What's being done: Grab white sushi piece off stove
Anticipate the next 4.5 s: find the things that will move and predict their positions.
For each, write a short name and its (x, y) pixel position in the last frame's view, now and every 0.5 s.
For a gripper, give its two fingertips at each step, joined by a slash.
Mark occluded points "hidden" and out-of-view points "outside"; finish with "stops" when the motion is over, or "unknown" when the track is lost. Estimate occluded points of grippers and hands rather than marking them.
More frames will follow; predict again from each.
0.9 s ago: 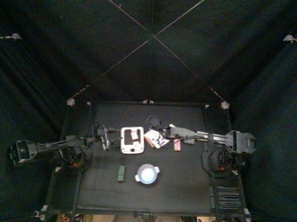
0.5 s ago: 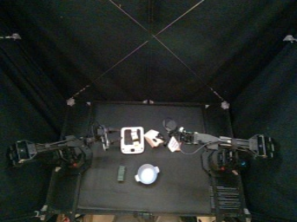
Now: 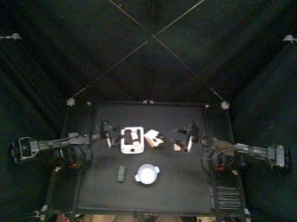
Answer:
left gripper: (124, 137)/(122, 127) (132, 140)/(130, 131) (138, 140)/(137, 132) stops
right gripper: (170, 139)/(173, 130) (175, 136)/(178, 127) (179, 136)/(182, 127) stops

